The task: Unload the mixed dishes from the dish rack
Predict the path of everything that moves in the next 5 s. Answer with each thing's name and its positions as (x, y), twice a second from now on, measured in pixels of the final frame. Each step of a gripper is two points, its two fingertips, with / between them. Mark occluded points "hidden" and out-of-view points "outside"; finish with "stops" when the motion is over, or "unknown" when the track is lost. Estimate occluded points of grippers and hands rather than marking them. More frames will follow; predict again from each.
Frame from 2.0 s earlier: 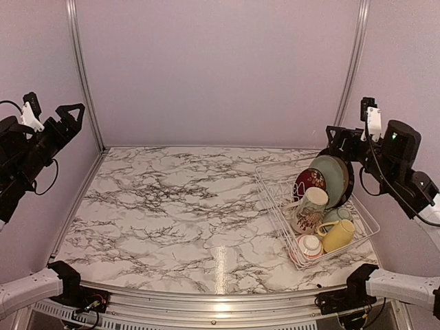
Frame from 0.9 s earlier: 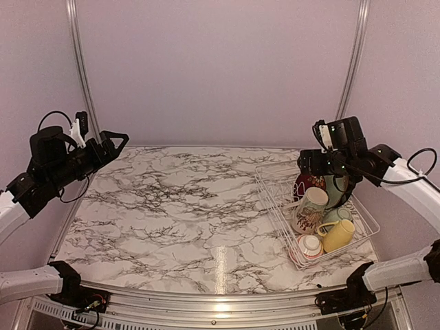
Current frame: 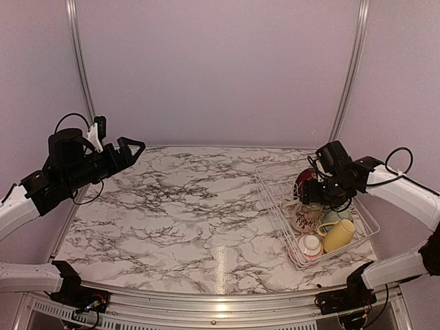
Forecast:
cream mug with coral pattern: (309, 210) (310, 212) (313, 195) (290, 167) (255, 149) (233, 142) (229, 140) (229, 141) (219, 146) (178, 162) (135, 171)
robot's left gripper: (126, 156)/(144, 145) (128, 158)/(146, 147) (132, 160)/(151, 150) (148, 163)/(167, 153) (194, 154)/(205, 149) (207, 147)/(214, 141) (212, 142)/(213, 139) (216, 141)/(217, 140) (213, 144)/(214, 143) (175, 159)/(177, 158) (128, 162)/(131, 161)
robot's right gripper: (301, 198)/(323, 200) (304, 199)/(325, 200) (311, 181)/(332, 183) (300, 149)/(318, 155) (267, 131)/(275, 146) (246, 123)/(247, 142) (244, 121)/(243, 140) (243, 122)/(242, 140) (242, 125)/(241, 142) (251, 139)/(257, 154) (266, 154)/(287, 159)

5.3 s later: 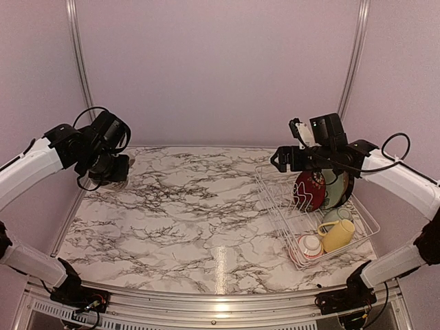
cream mug with coral pattern: (114, 173) (117, 184) (111, 190) stops
robot's left gripper: (119, 173)/(122, 173) (125, 184)/(127, 184) (118, 187)/(120, 187) (117, 185)/(123, 185) (106, 165)/(123, 167) (119, 144)/(146, 142) (153, 162)/(173, 157) (161, 163)/(178, 159) (160, 161)/(177, 159) stops
robot's right gripper: (272, 161)/(295, 160) (286, 163)/(312, 157) (302, 155)/(330, 152) (308, 143)/(335, 141) (297, 151)/(323, 148) (292, 164)/(318, 159) (314, 180)/(340, 184) (333, 198)/(357, 211) (331, 214)/(353, 228) (331, 226)/(351, 236) (328, 224)/(348, 235)

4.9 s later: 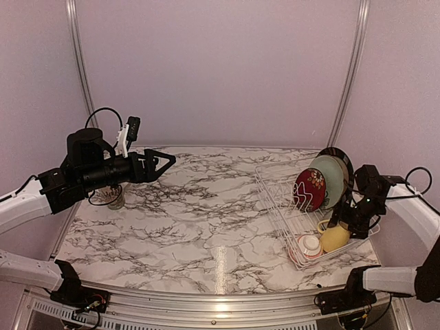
yellow mug: (335, 234) (336, 234) (337, 226) (332, 192) (292, 159) (249, 150) (223, 149) (218, 153) (205, 156) (164, 176) (135, 197)
robot's left gripper: (158, 161)/(175, 160) (155, 160)/(172, 158) (155, 160)/(172, 158) (160, 164)/(178, 157) (179, 153)/(186, 140) (198, 153)/(203, 146) (209, 151)/(212, 146) (209, 150)/(213, 147) (210, 148)/(211, 148) (171, 170)/(173, 170) (124, 199)/(126, 200)
robot's right gripper: (328, 225)/(349, 236) (330, 225)/(347, 234) (332, 219)/(350, 229) (336, 179)/(352, 188) (285, 149)/(293, 158) (244, 137)/(244, 151) (227, 135)/(224, 152) (220, 139)/(217, 156) (219, 136)/(215, 153) (232, 139)/(236, 154) (235, 156)/(246, 166)

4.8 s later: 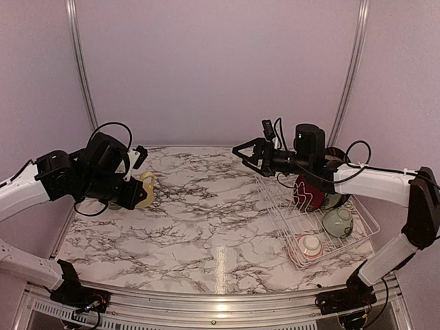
yellow mug: (139, 193) (131, 202) (124, 212) (123, 217) stops
robot's left gripper: (143, 194)/(145, 195) (128, 202)/(130, 203) (127, 216)/(128, 217) (129, 218)/(131, 219) (124, 216)/(131, 219) (121, 180)/(133, 183) (115, 144)/(135, 144) (135, 154)/(143, 149) (133, 158)/(139, 152) (131, 159)/(137, 153) (135, 160)/(143, 154)
robot's right gripper: (234, 150)/(244, 161) (239, 157)/(252, 166) (246, 157)/(262, 163) (245, 160)/(260, 166) (245, 162)/(262, 168) (255, 163)/(277, 165) (292, 155)/(316, 157) (347, 154)/(365, 160) (341, 146)/(353, 149) stops

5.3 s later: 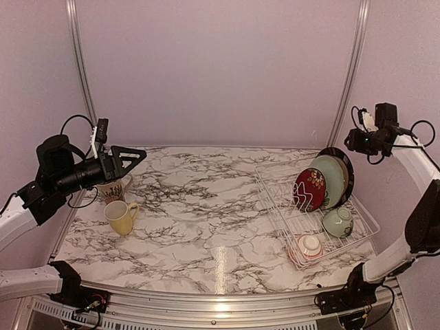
cream plate with dark striped rim: (334, 178) (334, 178) (335, 178) (336, 177) (335, 177) (334, 178) (334, 178) (337, 173) (343, 161) (355, 144) (327, 141)
small white and red bowl: (307, 249) (307, 249) (307, 249) (307, 249) (307, 249) (307, 249) (307, 249) (301, 244) stops
robot's right gripper: (344, 142)/(356, 145) (340, 158)/(346, 159) (337, 159)/(341, 160) (339, 157)/(343, 157) (340, 152)/(349, 152) (338, 159)/(345, 159) (338, 162)/(342, 162) (342, 162)/(343, 162) (355, 146)/(356, 146) (372, 132)/(373, 132) (362, 118)/(363, 118)

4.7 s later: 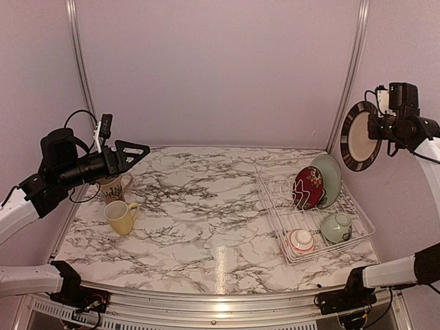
cream plate with dark striped rim: (361, 136) (302, 144) (245, 153) (223, 151) (213, 154) (208, 162) (195, 173) (182, 177) (184, 179) (188, 184) (189, 186)
robot's left gripper: (139, 157)/(149, 150) (151, 162)/(161, 153) (164, 166)/(177, 157) (175, 174)/(187, 163) (187, 166)/(192, 160) (187, 166)/(188, 164) (176, 178)/(178, 176) (159, 184)/(161, 182) (167, 182)/(169, 180) (172, 188)/(174, 186) (174, 193)/(176, 191)
robot's right gripper: (375, 125)/(376, 125) (339, 116)/(340, 117) (268, 145)/(269, 145) (245, 144)/(246, 145) (235, 148)/(236, 148) (233, 154)/(233, 155) (231, 149)/(240, 160) (256, 132)/(271, 139) (277, 127)/(298, 130) (281, 131)/(302, 133) (282, 132)/(303, 134)

